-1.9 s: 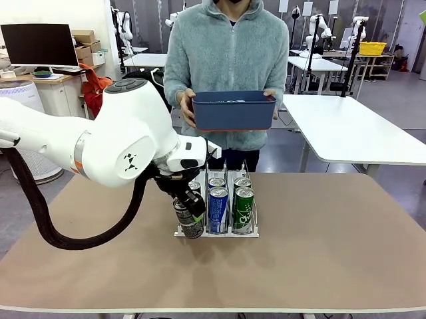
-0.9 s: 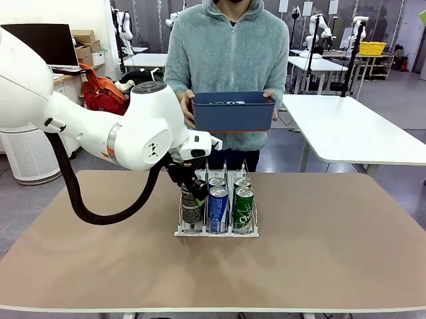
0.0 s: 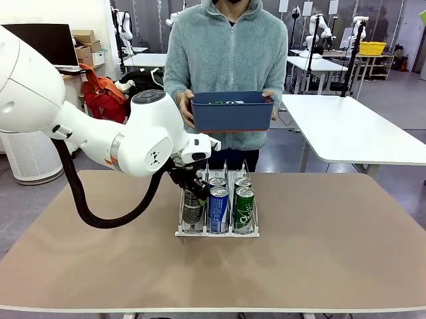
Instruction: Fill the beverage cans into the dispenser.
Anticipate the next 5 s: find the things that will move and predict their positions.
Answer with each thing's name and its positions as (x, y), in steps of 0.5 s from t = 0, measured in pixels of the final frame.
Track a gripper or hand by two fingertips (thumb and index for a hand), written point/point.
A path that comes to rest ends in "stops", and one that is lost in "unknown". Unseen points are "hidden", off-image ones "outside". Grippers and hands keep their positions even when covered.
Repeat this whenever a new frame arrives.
green soda can: (229, 108) (229, 108) (229, 109) (230, 109) (230, 109) (230, 109) (229, 108) (229, 108) (230, 108) (233, 107) (238, 102)
hand on the left: (193, 96)/(194, 118) (194, 96)/(194, 118) (194, 97)/(195, 119) (195, 98)/(195, 120) (195, 98)/(195, 120) (195, 97)/(195, 120) (194, 96)/(194, 118) (194, 96)/(194, 118) (200, 98)/(195, 119) (202, 99)/(197, 120) (203, 100)/(198, 120)
hand on the right: (262, 94)/(274, 118) (263, 94)/(274, 118) (264, 95)/(275, 119) (265, 96)/(275, 120) (265, 96)/(276, 120) (264, 96)/(275, 120) (264, 94)/(274, 119) (264, 94)/(274, 119) (265, 94)/(275, 119) (246, 92)/(242, 100) (240, 90)/(233, 98)
robot's left gripper: (203, 203)/(191, 194) (203, 208)/(191, 200) (203, 209)/(191, 201) (204, 213)/(188, 202) (209, 214)/(187, 201) (207, 214)/(186, 201) (207, 214)/(186, 202) (197, 194)/(178, 181) (143, 125)/(134, 114) (118, 63)/(109, 51) (116, 50)/(103, 37)

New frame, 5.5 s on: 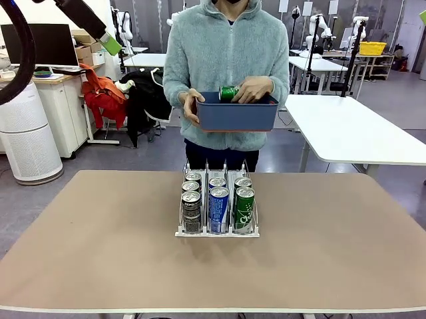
green soda can: (242, 95) (259, 60) (301, 29) (323, 53) (317, 71) (326, 70) (323, 76) (322, 80) stops
blue plastic bin: (237, 112) (231, 108) (220, 107) (210, 108) (207, 110) (206, 116) (203, 115) (211, 114) stops
blue Pocari Sweat can: hidden (228, 104) (218, 105) (209, 106) (208, 108) (206, 114) (205, 110) (212, 110) (215, 110) stops
hand on the left: (204, 101)/(199, 121) (199, 98)/(193, 119) (188, 95)/(181, 116) (179, 96)/(171, 116) (174, 99)/(166, 120) (174, 104)/(165, 124) (172, 100)/(162, 119) (180, 100)/(170, 120) stops
hand on the right: (238, 88)/(232, 101) (258, 56)/(251, 59) (292, 29)/(300, 29) (308, 54)/(326, 62) (302, 71)/(318, 82) (311, 69)/(327, 82) (307, 73)/(323, 87) (307, 76)/(322, 91) stops
robot's left gripper: (116, 52)/(103, 38) (113, 43)/(100, 29) (108, 26)/(94, 13) stops
robot's right gripper: outside outside outside outside outside outside outside outside outside (422, 21)/(417, 23) (380, 49)/(374, 51)

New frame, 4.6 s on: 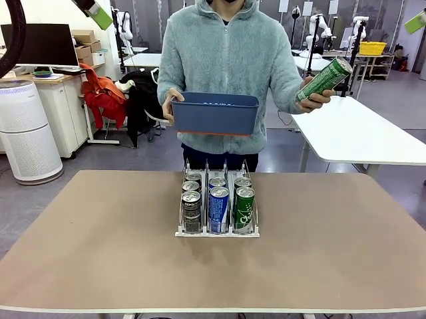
robot's right gripper: (414, 26)/(409, 28) (374, 54)/(368, 54) (351, 65)/(345, 65) (351, 65)/(345, 65) (344, 69)/(337, 68) (339, 74)/(332, 73) (337, 79)/(330, 78) (331, 82)/(329, 82) (331, 80)/(330, 80) (334, 80)/(329, 79) (336, 79)/(331, 78)

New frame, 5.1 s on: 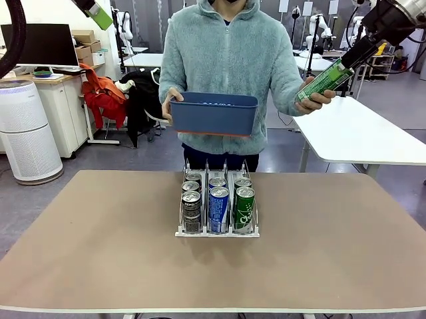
green soda can: (324, 83) (324, 83) (324, 83) (324, 84) (324, 85) (324, 86) (324, 86) (324, 87) (322, 111) (319, 148) (313, 159)
blue plastic bin: (214, 114) (213, 114) (213, 114) (211, 116) (207, 119) (208, 116) (218, 111) (226, 109) stops
blue Pocari Sweat can: (216, 110) (216, 110) (216, 110) (213, 112) (207, 114) (208, 112) (217, 108) (223, 106) stops
hand on the left: (183, 100)/(172, 120) (182, 100)/(172, 120) (182, 100)/(172, 120) (180, 101)/(170, 121) (175, 105)/(165, 125) (176, 102)/(167, 123) (185, 98)/(177, 119) (194, 96)/(186, 118) stops
hand on the right: (310, 78)/(324, 93) (310, 78)/(324, 93) (310, 78)/(324, 93) (311, 75)/(335, 98) (322, 92)/(351, 114) (299, 98)/(314, 121) (269, 94)/(272, 123) (263, 93)/(266, 121) (264, 94)/(267, 122) stops
robot's right gripper: (335, 79)/(331, 78) (335, 79)/(330, 78) (335, 79)/(330, 78) (334, 80)/(330, 79) (334, 80)/(329, 79) (334, 80)/(329, 79) (334, 80)/(329, 79) (334, 81)/(329, 80) (342, 94)/(331, 92) (333, 139)/(320, 139) (320, 160)/(308, 162)

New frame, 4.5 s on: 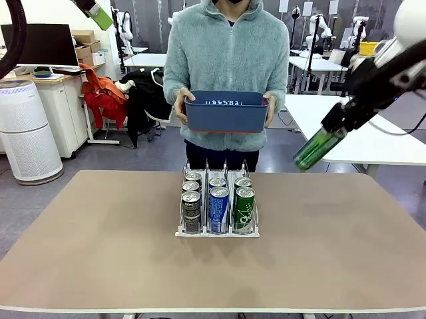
green soda can: (319, 148) (313, 159) (305, 171) (293, 184) (277, 197) (267, 206) (265, 210) (262, 215) (260, 216) (256, 206) (251, 202)
green soda can: (244, 210) (244, 210) (244, 210) (244, 210) (244, 210) (244, 210) (244, 210) (244, 210) (244, 210) (240, 205) (238, 200)
robot's right gripper: (333, 139)/(320, 139) (320, 160)/(308, 162) (321, 160)/(308, 162) (307, 177)/(292, 178) (286, 194)/(269, 196) (275, 199)/(260, 202) (275, 204)/(260, 207) (272, 207)/(257, 211) (269, 209)/(255, 213) (265, 198)/(252, 202) (257, 192)/(245, 196)

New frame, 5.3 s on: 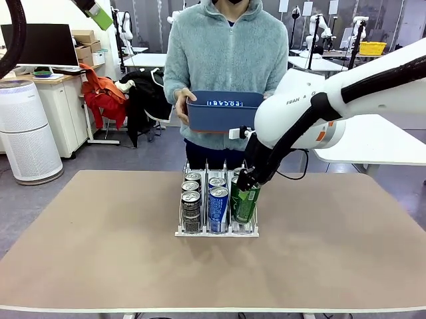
green soda can: (248, 202) (246, 209) stops
robot's right gripper: (254, 193)/(242, 198) (252, 200)/(241, 207) (252, 201)/(240, 208) (255, 197)/(236, 208) (255, 195)/(236, 205) (255, 195)/(236, 206) (248, 177)/(231, 187) (270, 121)/(253, 127) (304, 84)/(285, 87) (315, 74)/(295, 76) (329, 59)/(309, 62)

